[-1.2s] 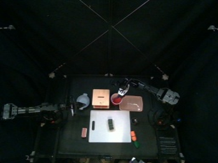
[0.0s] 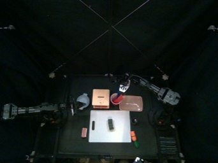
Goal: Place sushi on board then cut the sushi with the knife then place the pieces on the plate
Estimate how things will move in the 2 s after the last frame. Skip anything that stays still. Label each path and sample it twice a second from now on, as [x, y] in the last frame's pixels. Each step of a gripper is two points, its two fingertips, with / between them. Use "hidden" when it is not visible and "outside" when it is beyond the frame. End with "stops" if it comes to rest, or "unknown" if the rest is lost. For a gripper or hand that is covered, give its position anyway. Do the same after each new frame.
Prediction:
red plastic knife: [119, 98] [120, 100] [122, 101] [119, 108] [116, 116]
left gripper: [86, 104]/[86, 104] [87, 104]/[87, 104] [87, 103]/[87, 104] [91, 107]/[92, 111] [96, 111]/[97, 118]
right gripper: [121, 95]/[122, 96] [124, 97]/[125, 98] [127, 99]/[128, 100] [125, 107]/[125, 108] [122, 114]/[122, 116]

